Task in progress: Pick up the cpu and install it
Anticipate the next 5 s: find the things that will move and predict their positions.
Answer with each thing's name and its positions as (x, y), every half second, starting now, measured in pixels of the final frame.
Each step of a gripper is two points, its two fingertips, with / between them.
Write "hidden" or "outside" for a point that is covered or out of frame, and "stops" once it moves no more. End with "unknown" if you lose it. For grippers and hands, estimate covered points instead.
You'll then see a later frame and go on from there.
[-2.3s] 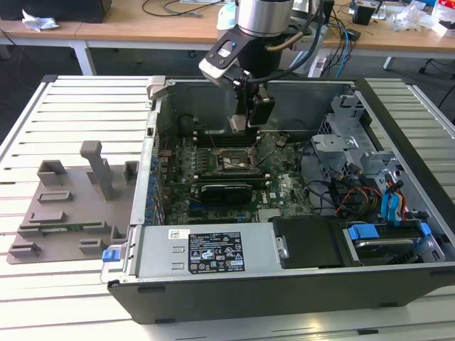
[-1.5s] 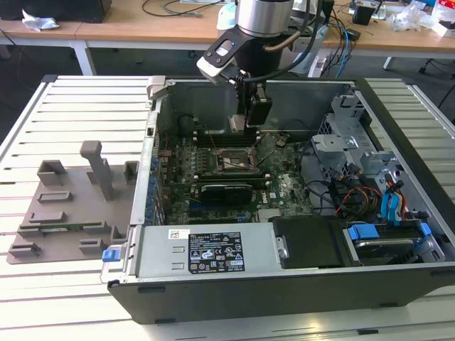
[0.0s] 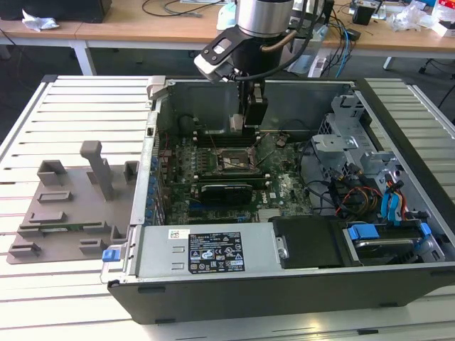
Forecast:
square silver CPU: (242, 123) (242, 125) (242, 129) (241, 133) (241, 135) (241, 137) (241, 138) (241, 139) (241, 141) (240, 142) (240, 145)
gripper: (247, 134)/(244, 118) (246, 137)/(243, 121) (246, 140)/(243, 125) (245, 144)/(242, 129) (245, 146)/(242, 131) (245, 148)/(242, 132) (244, 150)/(242, 134) (244, 151)/(241, 136) (244, 152)/(241, 136) (244, 154)/(241, 138) (244, 156)/(240, 141)

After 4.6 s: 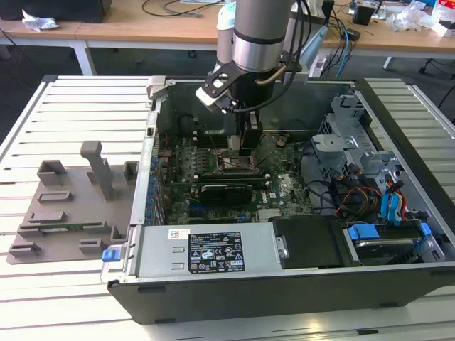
square silver CPU: (240, 143) (240, 145) (240, 148) (240, 150) (239, 151) (239, 152) (238, 154) (237, 155) (236, 156) stops
gripper: (244, 154)/(241, 139) (243, 157)/(240, 141) (243, 159)/(240, 144) (243, 160)/(240, 145) (242, 162)/(239, 147) (242, 162)/(239, 147) (241, 163)/(238, 148) (239, 167)/(236, 152) stops

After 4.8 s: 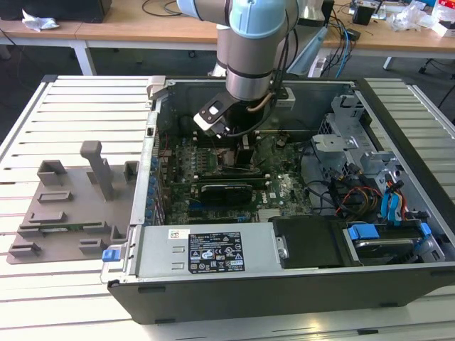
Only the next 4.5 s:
gripper: (238, 169)/(235, 154) (238, 170)/(235, 153) (238, 170)/(235, 153) (239, 168)/(236, 151) (240, 167)/(236, 150) (240, 167)/(237, 150) (241, 163)/(237, 146) (241, 160)/(238, 143) (241, 152)/(239, 143) (240, 145)/(240, 145)

